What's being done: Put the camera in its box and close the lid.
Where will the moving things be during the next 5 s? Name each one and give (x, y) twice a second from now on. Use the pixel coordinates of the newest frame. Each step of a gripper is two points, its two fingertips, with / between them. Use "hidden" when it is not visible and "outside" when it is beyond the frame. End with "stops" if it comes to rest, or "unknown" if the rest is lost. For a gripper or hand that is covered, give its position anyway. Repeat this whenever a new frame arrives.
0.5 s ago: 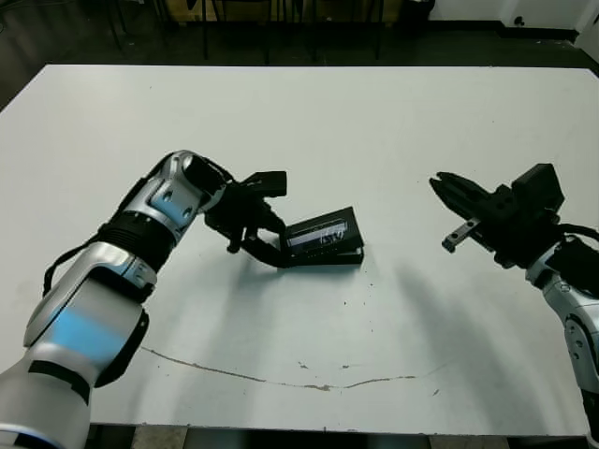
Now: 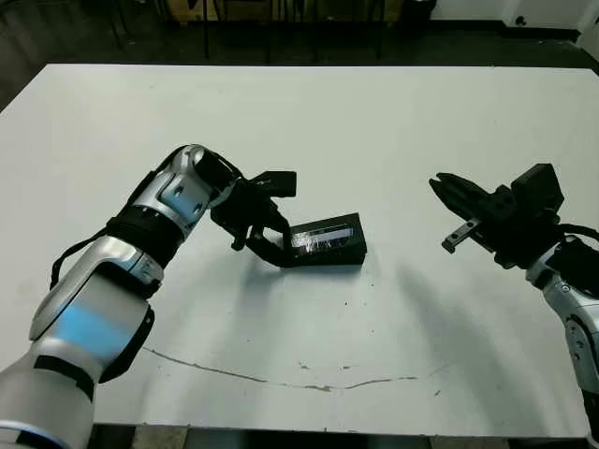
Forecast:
left gripper: (288, 233)/(291, 264) (288, 227)/(287, 262) (288, 222)/(284, 261) (284, 212)/(277, 257) (264, 185)/(261, 243) (241, 145)/(257, 196) (256, 133)/(284, 151) (311, 190)/(321, 192) (332, 226)/(341, 227) (305, 211)/(314, 213) (218, 163)/(226, 165)
right gripper: (430, 181)/(437, 174) (427, 181)/(434, 175) (424, 182)/(432, 175) (422, 182)/(430, 176) (422, 182)/(430, 176) (419, 183)/(427, 177) (417, 184)/(423, 177) (421, 182)/(428, 175) (425, 181)/(433, 175) (424, 178)/(431, 173) (421, 172)/(429, 167)

